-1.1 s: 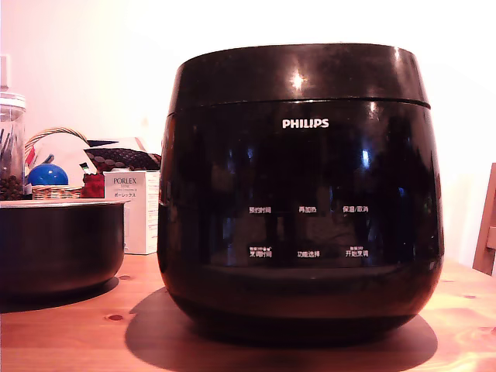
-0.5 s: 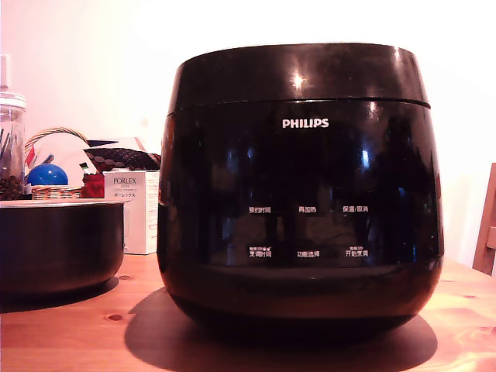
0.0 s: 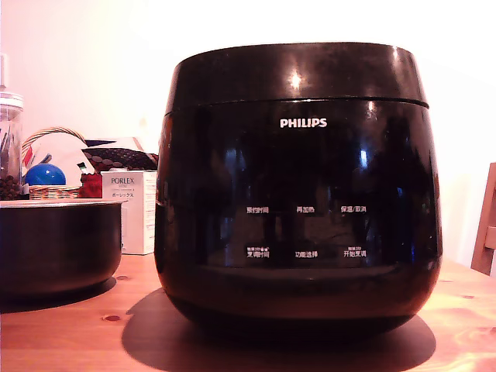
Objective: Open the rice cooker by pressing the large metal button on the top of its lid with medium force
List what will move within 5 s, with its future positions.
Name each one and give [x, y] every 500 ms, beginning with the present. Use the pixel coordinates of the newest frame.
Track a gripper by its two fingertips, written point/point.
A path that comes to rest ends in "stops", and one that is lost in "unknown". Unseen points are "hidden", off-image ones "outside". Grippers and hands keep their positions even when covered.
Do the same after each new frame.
black robot gripper: outside outside outside outside [311, 50]/[307, 53] [325, 50]/[320, 53] [330, 48]/[326, 50] [323, 40]/[318, 44] [311, 41]/[307, 44] [299, 47]/[294, 49] [296, 50]/[291, 53]

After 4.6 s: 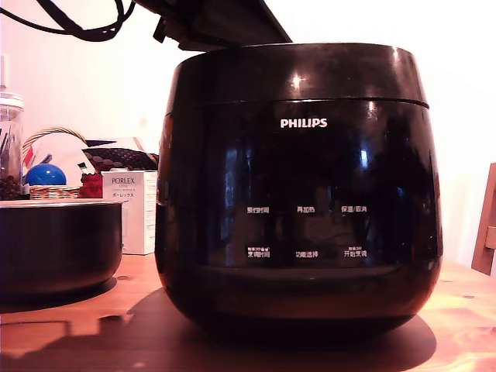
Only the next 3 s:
black rice cooker lid: [298, 76] [298, 76] [298, 76] [297, 70] [297, 62] [288, 37] [284, 43]
black robot gripper: [296, 48]/[291, 50] [296, 51]/[291, 53] [295, 53]/[291, 56] [298, 41]/[293, 44] [301, 26]/[297, 29] outside outside

